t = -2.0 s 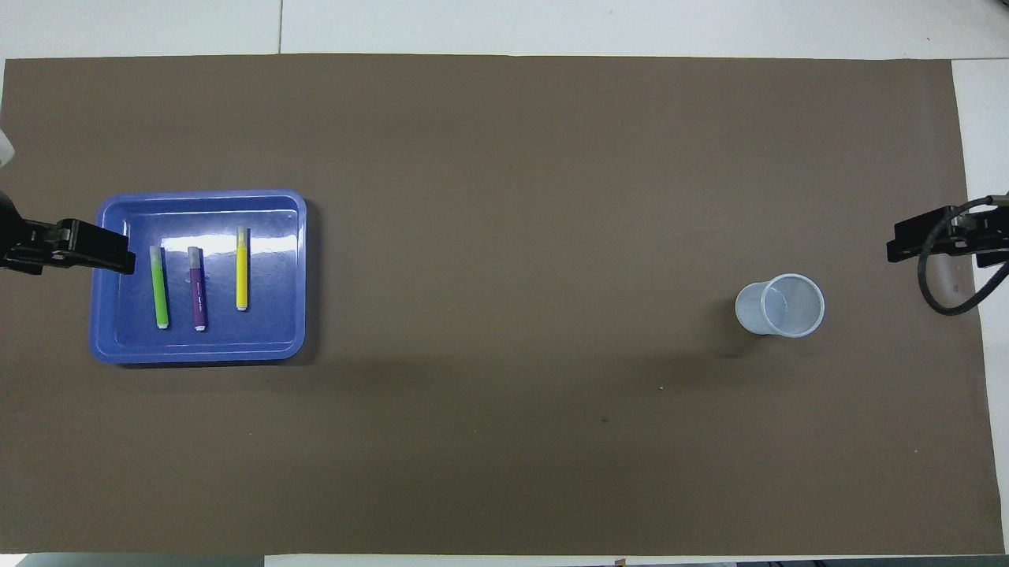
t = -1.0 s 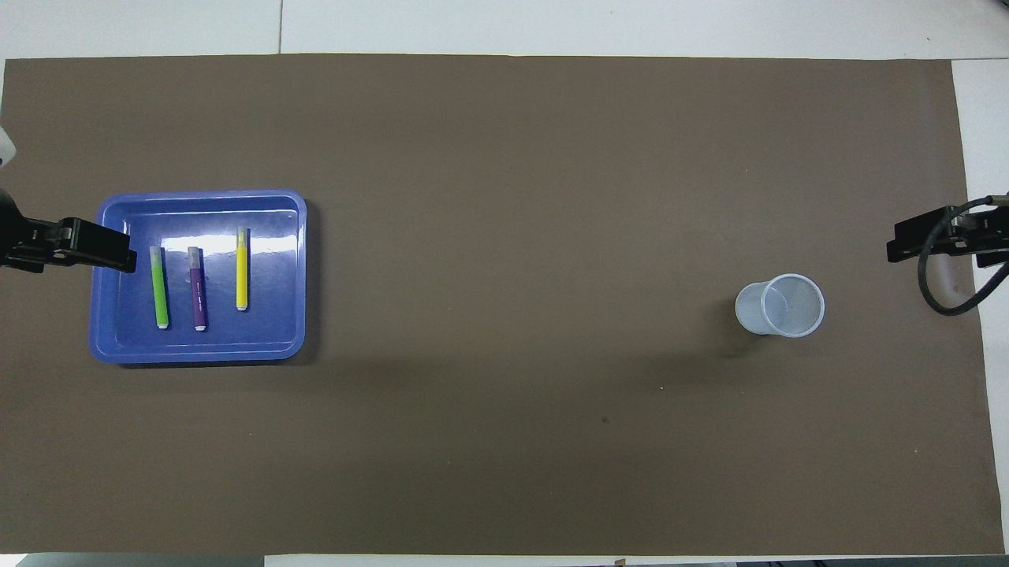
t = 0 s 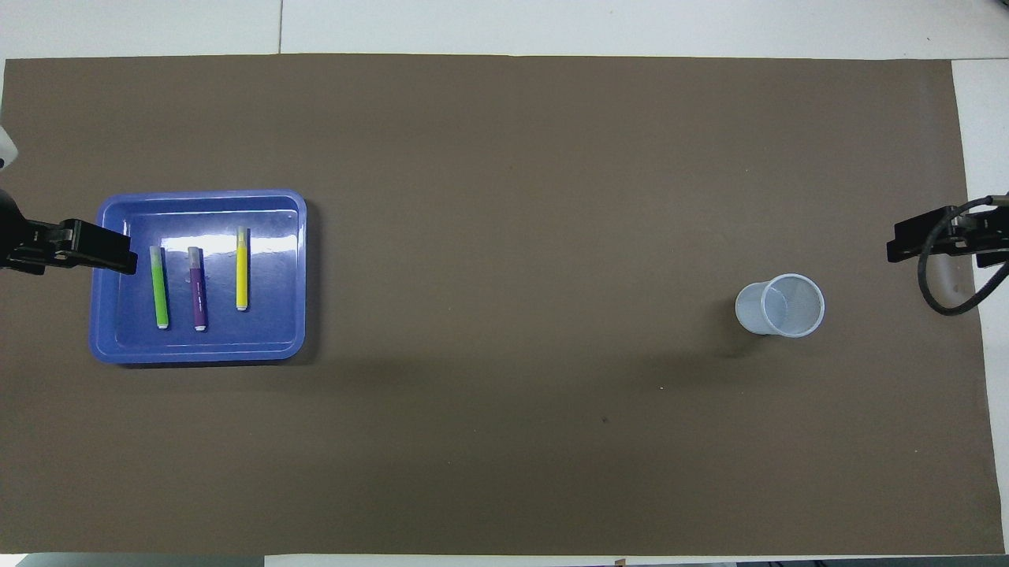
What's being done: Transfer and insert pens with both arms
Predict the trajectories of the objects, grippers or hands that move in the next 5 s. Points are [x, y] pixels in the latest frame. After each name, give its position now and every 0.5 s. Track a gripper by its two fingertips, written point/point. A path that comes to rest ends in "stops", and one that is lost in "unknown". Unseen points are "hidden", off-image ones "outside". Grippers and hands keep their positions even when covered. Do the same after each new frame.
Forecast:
green pen: [159, 288] [159, 288] [159, 288] [159, 288] [159, 288] [159, 288] [156, 288] [152, 284] [178, 271] [249, 256] [367, 258]
robot's left gripper: [126, 262]/[39, 263] [122, 268]/[38, 271] [122, 292]/[52, 294] [165, 281]/[108, 281] [172, 277]/[118, 278] [170, 276]/[125, 277] [158, 276]/[146, 276] [156, 274]/[146, 274] [160, 248]/[149, 250] [245, 235]/[235, 243] [359, 247]/[354, 261]
robot's right gripper: [974, 257]/[890, 252] [974, 257]/[890, 252] [974, 257]/[890, 252] [974, 257]/[890, 252] [974, 257]/[890, 252] [974, 257]/[890, 252] [974, 257]/[890, 252] [974, 257]/[890, 252] [978, 259]/[893, 253] [950, 259]/[865, 259] [821, 268]/[750, 273]

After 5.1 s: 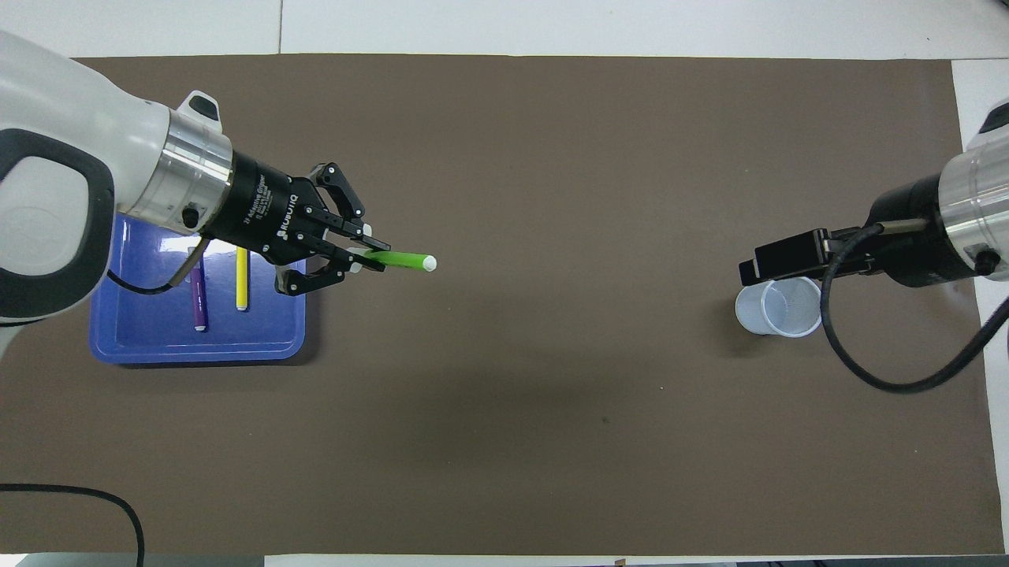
green pen: [391, 258] [493, 276] [525, 289] [531, 293] [530, 294] [529, 296] [565, 297] [733, 284] [801, 276] [793, 288] [785, 296]
robot's left gripper: [383, 249]/[379, 263] [477, 273]/[477, 287] [510, 292]/[511, 306] [515, 290]/[516, 304] [515, 291]/[516, 306] [515, 292]/[516, 307] [509, 272]/[514, 324] [481, 260]/[484, 339] [397, 242]/[387, 316] [302, 236]/[268, 296] [224, 248]/[175, 282]
robot's right gripper: [810, 270]/[740, 274] [696, 270]/[634, 248] [595, 292]/[531, 263] [580, 296]/[531, 273] [569, 289]/[542, 276] [561, 285]/[549, 280] [568, 286]/[557, 281] [770, 262]/[758, 265] [820, 253]/[808, 259] [814, 261]/[804, 268] [815, 263]/[803, 272]

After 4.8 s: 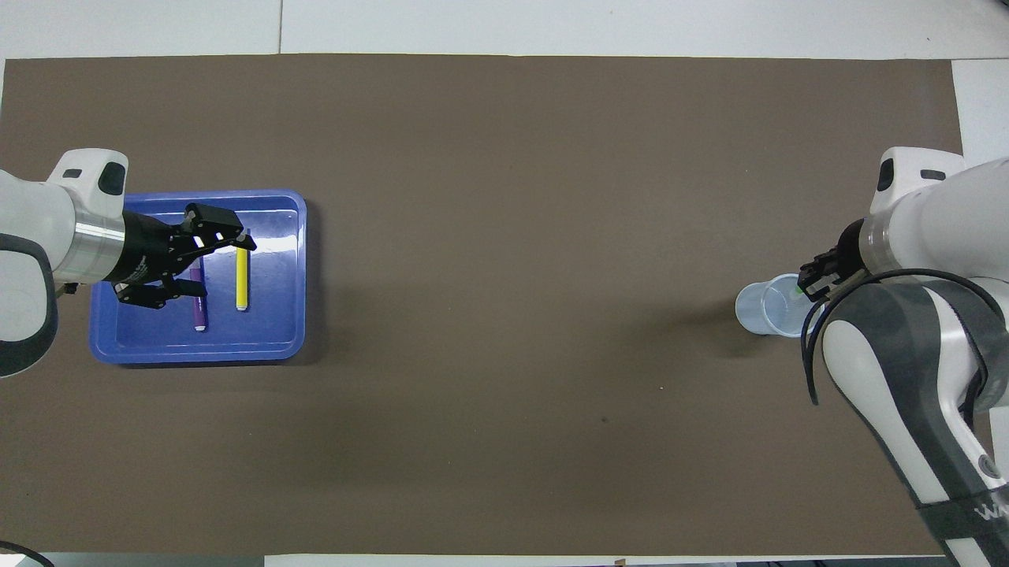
purple pen: [197, 288] [197, 288] [197, 288] [197, 288] [193, 290] [185, 287] [249, 285] [361, 278] [457, 286] [498, 309] [502, 312]
robot's left gripper: [248, 242]/[203, 286] [212, 251]/[155, 265] [215, 261]/[162, 253] [221, 266]/[176, 257] [203, 262]/[193, 260] [197, 261]/[187, 260] [239, 256]/[228, 260] [351, 260]/[344, 272] [447, 281]/[445, 295] [472, 303]/[471, 318] [480, 305]/[479, 320]
robot's right gripper: [815, 262]/[805, 270] [829, 250]/[793, 276] [806, 237]/[752, 254] [761, 276]/[715, 264] [660, 301]/[609, 269] [635, 308]/[582, 275] [615, 302]/[563, 261] [590, 309]/[538, 267] [568, 302]/[516, 261] [553, 311]/[499, 274] [534, 315]/[489, 289]

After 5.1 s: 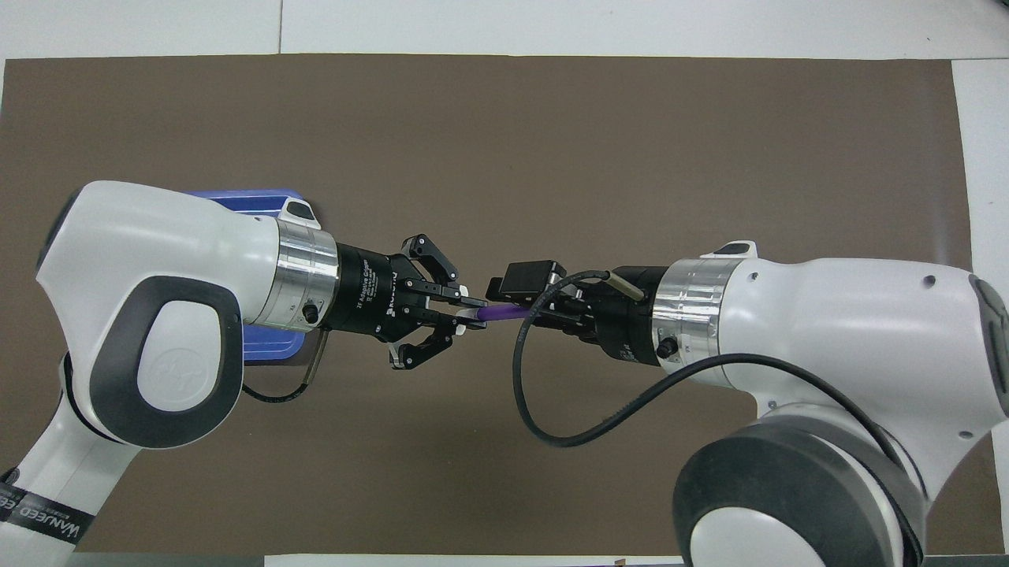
purple pen: [503, 312] [502, 309] [542, 314] [667, 309] [798, 289] [799, 291] [789, 292] [777, 299] [777, 299] hidden hidden
yellow pen: hidden hidden hidden hidden hidden [241, 269] [241, 269] [242, 269] [245, 268] [242, 263] [277, 263]
robot's left gripper: [480, 305]/[479, 320] [477, 302]/[476, 317] [476, 286]/[474, 330] [384, 246]/[375, 323] [302, 252]/[269, 315] [254, 261]/[198, 290] [258, 266]/[204, 273] [267, 271]/[223, 270] [249, 265]/[239, 265] [246, 262]/[236, 262] [257, 254]/[247, 258]
robot's right gripper: [533, 314]/[490, 289] [518, 306]/[506, 300] [529, 319]/[518, 313] [695, 299]/[683, 299] [820, 275]/[807, 280] [813, 272]/[803, 280] [819, 274]/[800, 286] [821, 259]/[772, 290] [775, 275]/[737, 283] [679, 289]/[636, 270] [647, 302]/[603, 278]

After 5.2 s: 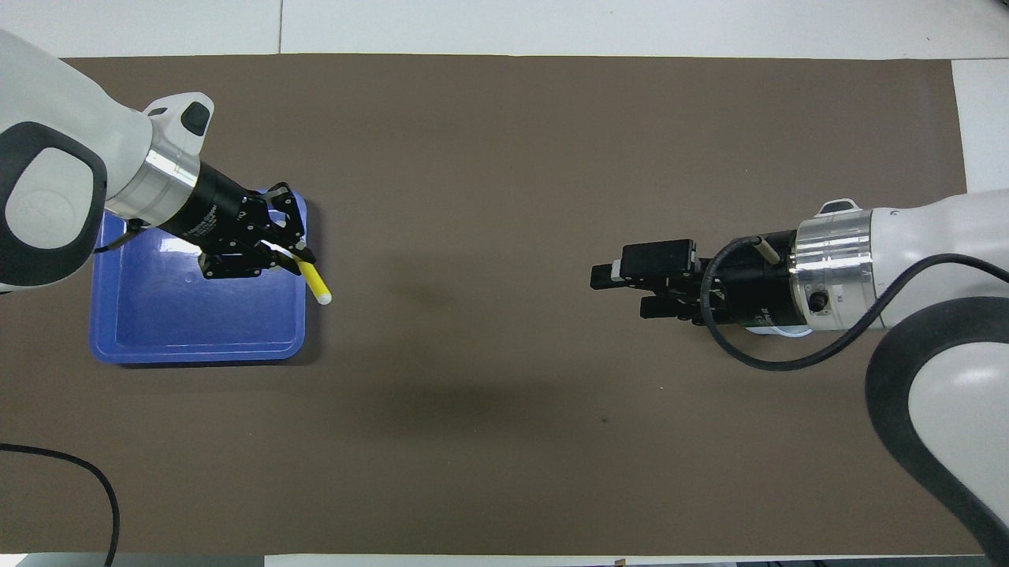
yellow pen: [304, 266] [415, 281] [480, 291] [500, 304] [503, 306] [497, 307] [518, 311] [696, 294] [821, 293] [807, 300] [783, 298]
robot's left gripper: [305, 256]/[295, 264] [422, 275]/[418, 289] [471, 285]/[471, 299] [490, 301]/[490, 316] [488, 299]/[488, 313] [485, 286]/[486, 318] [464, 253]/[465, 335] [457, 245]/[459, 328] [427, 230]/[421, 312] [312, 261]/[265, 319] [177, 265]/[95, 278]
robot's right gripper: [636, 307]/[591, 280] [564, 309]/[513, 274] [538, 318]/[487, 289] [524, 298]/[492, 280] [518, 291]/[505, 283] [515, 291]/[505, 286] [542, 292]/[531, 288] [712, 271]/[701, 272] [843, 262]/[831, 269] [818, 273]/[808, 279] [834, 269]/[804, 288]

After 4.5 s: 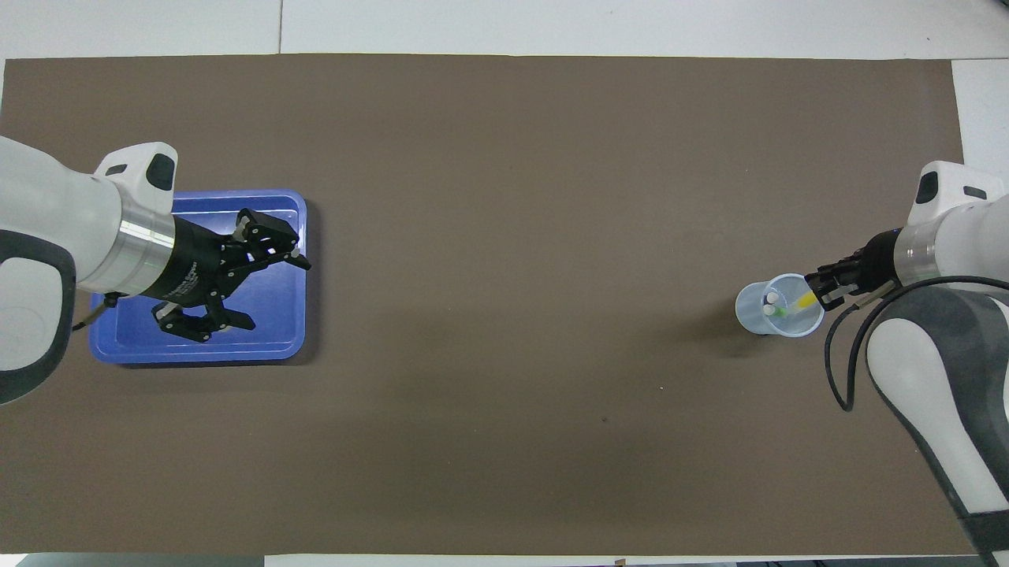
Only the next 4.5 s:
yellow pen: [804, 301] [781, 298] stops
robot's left gripper: [299, 263]/[248, 317] [165, 268]/[81, 277] [84, 296]/outside [117, 275]/[33, 270] stops
robot's right gripper: [818, 274]/[808, 281] [838, 267]/[804, 289] [908, 253]/[840, 280] [970, 260]/[890, 282] [970, 241]/[889, 257] outside/[923, 252] stops

